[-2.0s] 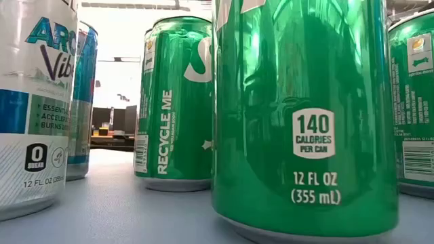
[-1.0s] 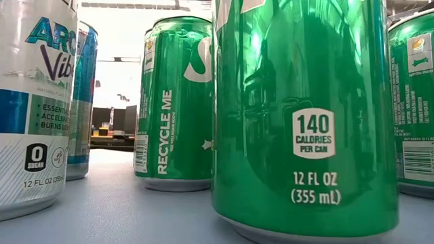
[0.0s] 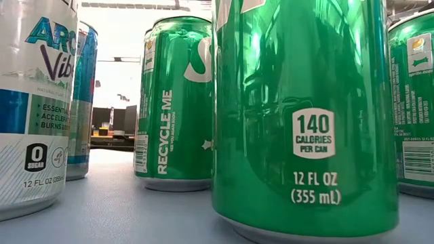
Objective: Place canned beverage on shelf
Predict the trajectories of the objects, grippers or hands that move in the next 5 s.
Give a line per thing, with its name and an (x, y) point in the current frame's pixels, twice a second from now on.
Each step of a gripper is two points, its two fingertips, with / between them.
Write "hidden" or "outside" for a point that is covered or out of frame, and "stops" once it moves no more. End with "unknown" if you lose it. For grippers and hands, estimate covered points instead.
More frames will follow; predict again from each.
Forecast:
robot's left gripper: (84, 30)/outside outside outside outside outside outside outside outside outside outside outside
robot's right gripper: (333, 83)/(333, 83) (332, 81)/(332, 81) (330, 72)/(330, 72) (330, 59)/(330, 59) (330, 61)/(330, 61) (330, 68)/(330, 68) (330, 69)/(330, 69) (330, 69)/(330, 69) (330, 69)/(330, 69) (330, 70)/(330, 70) (330, 78)/(330, 78)

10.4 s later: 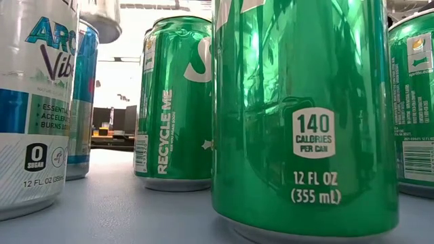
silver-white beverage can: (98, 5) (152, 18) hidden hidden hidden hidden hidden hidden hidden hidden hidden
robot's left gripper: outside outside (163, 10)/(166, 2) (176, 42)/(178, 38) (185, 27)/(185, 22) (189, 21)/(186, 13) (194, 27)/(189, 19) (195, 28)/(191, 22) (194, 29)/(191, 23) (191, 29)/(190, 29) (195, 5)/(197, 2)
robot's right gripper: (330, 79)/(330, 79) (330, 79)/(330, 79) (330, 79)/(330, 79) (329, 81)/(329, 81) (328, 82)/(328, 82) (328, 83)/(328, 83) (328, 83)/(328, 83) (328, 83)/(328, 83) (328, 83)/(328, 83) (329, 48)/(329, 48) outside

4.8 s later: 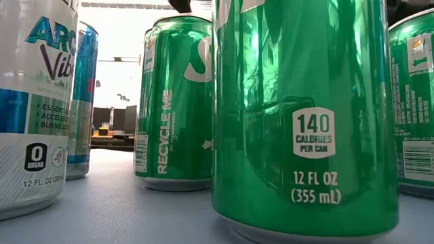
robot's left gripper: (195, 21)/(194, 21) outside outside outside outside outside outside outside outside stops
robot's right gripper: (342, 2)/(342, 2) outside outside (215, 9)/(223, 20) (183, 22)/(191, 32) (182, 28)/(189, 39) (179, 41)/(186, 50) (183, 48)/(187, 53) (188, 52)/(195, 56) (198, 49)/(207, 51) (192, 56)/(201, 57)

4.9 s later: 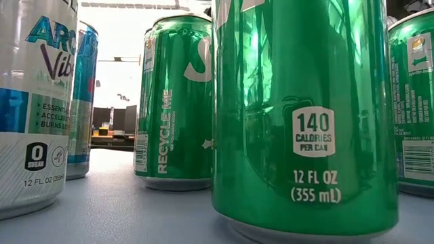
robot's right gripper: (193, 55)/(202, 57) (195, 53)/(205, 56) (192, 57)/(202, 60) (191, 58)/(202, 61) (185, 57)/(199, 61) (187, 46)/(201, 50) (187, 44)/(196, 50) (187, 43)/(193, 49) (190, 45)/(196, 51) (191, 33)/(197, 39) (190, 34)/(196, 41)

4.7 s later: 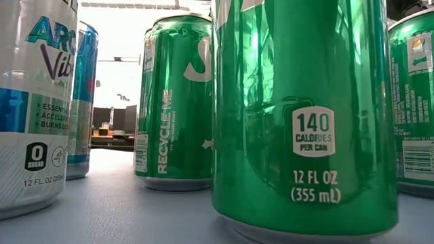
robot's right gripper: (192, 33)/(199, 39) (190, 35)/(196, 42) (189, 39)/(195, 46) (186, 50)/(192, 57) (185, 56)/(189, 60) (190, 61)/(197, 65) (186, 58)/(194, 60) (198, 55)/(207, 58) (193, 55)/(201, 58) (191, 57)/(199, 61) (192, 59)/(200, 62)

